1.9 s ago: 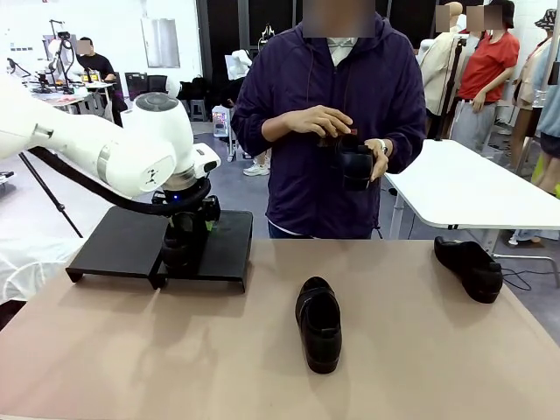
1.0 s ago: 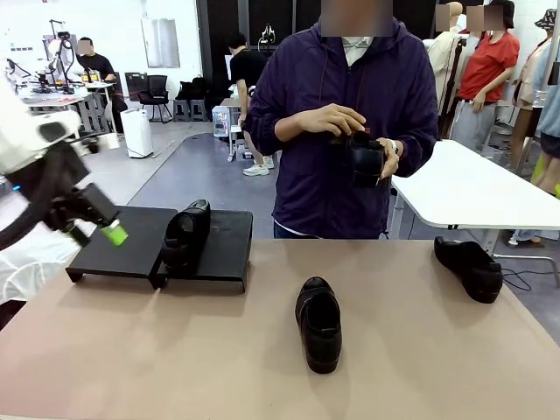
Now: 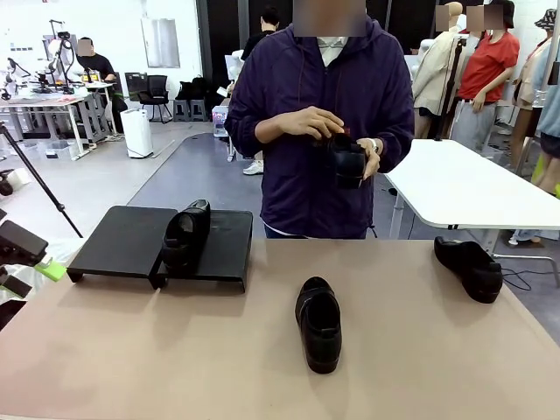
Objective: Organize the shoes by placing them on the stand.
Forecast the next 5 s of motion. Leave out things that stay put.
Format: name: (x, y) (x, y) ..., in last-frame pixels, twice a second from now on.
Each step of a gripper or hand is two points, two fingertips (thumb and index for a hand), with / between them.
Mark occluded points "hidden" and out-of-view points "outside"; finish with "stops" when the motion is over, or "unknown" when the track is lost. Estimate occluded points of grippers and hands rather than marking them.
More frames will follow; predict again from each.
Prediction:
robot's right gripper: outside outside outside outside outside/(553, 248) (551, 239)/(502, 237) (512, 237)/(470, 237) (490, 246)/(452, 246) (478, 250)/(444, 250) (474, 260)/(442, 259) (477, 261)/(445, 260)

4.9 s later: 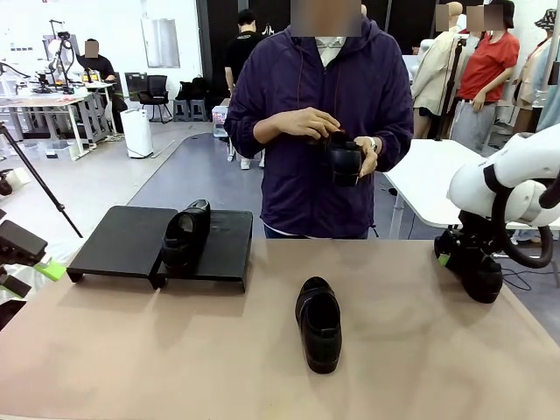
black leather shoe: (469, 269) (469, 269) (469, 269) (468, 269) (484, 260) (510, 244) (517, 258) (495, 262) (541, 233) hidden hidden
black leather shoe: (344, 158) (343, 158) (343, 158) (338, 158) (334, 158) (333, 158) (347, 175) (363, 239) (375, 293) (378, 315) (378, 322)
brown wooden shoe brush: (326, 133) (327, 132) (326, 124) (313, 118) (306, 117) (304, 118) (309, 120) (311, 125) (309, 129) stops
hand on the left: (321, 123)/(339, 125) (319, 122)/(338, 123) (316, 111)/(335, 115) (305, 110)/(321, 115) (299, 112)/(313, 116) (297, 113)/(312, 118) (301, 116)/(315, 121) (302, 120)/(314, 125) (300, 125)/(312, 132) stops
hand on the right: (354, 140)/(361, 177) (354, 139)/(360, 176) (354, 140)/(360, 176) (348, 140)/(354, 176) (345, 140)/(351, 176) (344, 139)/(349, 176) (358, 154)/(365, 194) (379, 223)/(388, 261) (396, 291)/(404, 327) (398, 318)/(408, 354) (395, 271)/(403, 301)
robot's right gripper: (477, 261)/(445, 260) (475, 263)/(444, 262) (467, 266)/(449, 266) (461, 267)/(460, 267) (462, 265)/(461, 265) (497, 237)/(495, 236) (517, 250)/(515, 249) (489, 252)/(487, 252) outside outside outside

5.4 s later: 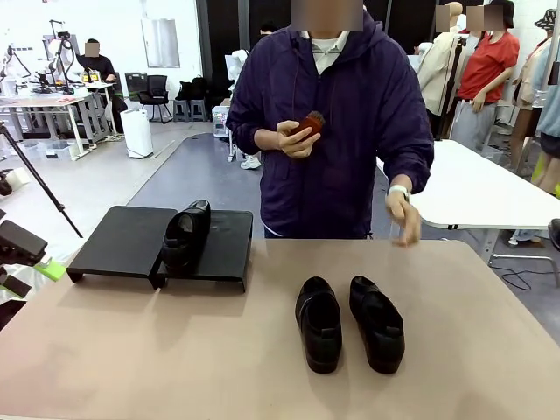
black leather shoe: (556, 234) (512, 225) (376, 229) (285, 256) (263, 275) (251, 307) (248, 342) (247, 351) (245, 354) (244, 358) (244, 359)
brown wooden shoe brush: (307, 127) (306, 123) (305, 122) hidden hidden (326, 129) (328, 129) hidden hidden hidden hidden
hand on the left: (299, 123)/(312, 129) (299, 121)/(312, 125) (298, 121)/(312, 124) outside outside (318, 128)/(333, 132) (320, 128)/(335, 133) outside outside outside outside
hand on the right: (393, 220)/(398, 244) (369, 236)/(372, 249) (359, 243)/(364, 255) (355, 243)/(360, 255) (355, 242)/(361, 254) (360, 242)/(365, 254) outside outside outside outside (368, 243)/(373, 255)
robot's right gripper: outside (528, 227)/(525, 227) (354, 191)/(352, 191) (256, 253)/(254, 253) (256, 253)/(254, 253) (228, 292)/(225, 292) (229, 329)/(226, 329) (232, 344)/(230, 344) (228, 350)/(222, 350) (237, 347)/(207, 349) (252, 311)/(199, 311)

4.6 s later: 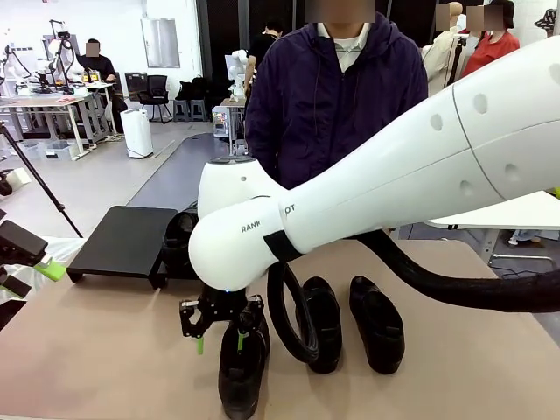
robot's left gripper: (60, 277)/(28, 292) (60, 277)/(28, 292) (60, 277)/(28, 292) (60, 277)/(28, 292) (60, 277)/(28, 292) (60, 277)/(28, 292) (77, 281)/(43, 295) (217, 312)/(167, 314) (227, 327)/(180, 325) (234, 342)/(188, 338) (238, 350)/(199, 347)
robot's right gripper: (236, 345)/(202, 348) (273, 295)/(220, 294) (447, 254)/(404, 242) (546, 276)/(505, 254) outside/(519, 263) stops

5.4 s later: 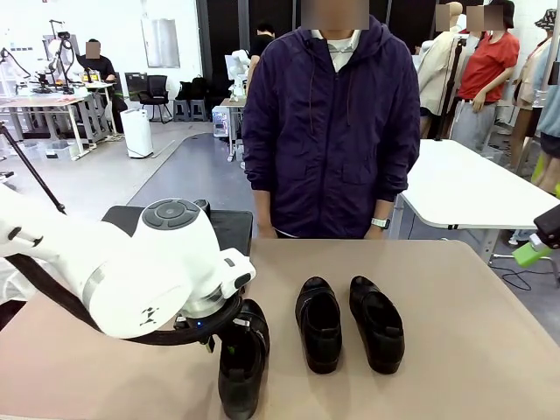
black leather shoe: (244, 359) (245, 359) (257, 327) (215, 247) (208, 237) (220, 235) (224, 213) (225, 215) (226, 223) (227, 231) (224, 233)
robot's left gripper: (232, 348)/(211, 346) (224, 348)/(224, 348) (247, 327)/(247, 327) (192, 237)/(192, 237) (188, 231)/(188, 231) (199, 231)/(199, 231) (212, 203)/(212, 203) (211, 213)/(211, 213) (213, 226)/(213, 226) (214, 226)/(211, 226) (220, 205)/(201, 204)

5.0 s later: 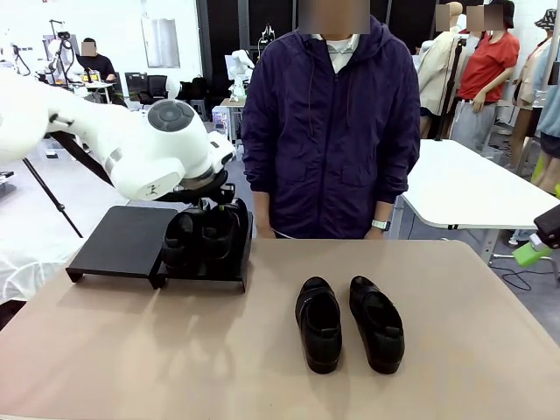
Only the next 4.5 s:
robot's left gripper: (220, 205)/(201, 204) (227, 183)/(190, 183) (195, 221)/(163, 223) (50, 225)/(19, 236) (16, 254)/outside (24, 257)/outside stops
robot's right gripper: outside/(519, 262) outside/(519, 262) outside/(519, 262) outside/(519, 262) outside/(519, 262) outside/(519, 262) outside/(519, 262) (474, 288)/(424, 275) (372, 303)/(322, 297) (369, 303)/(322, 294)

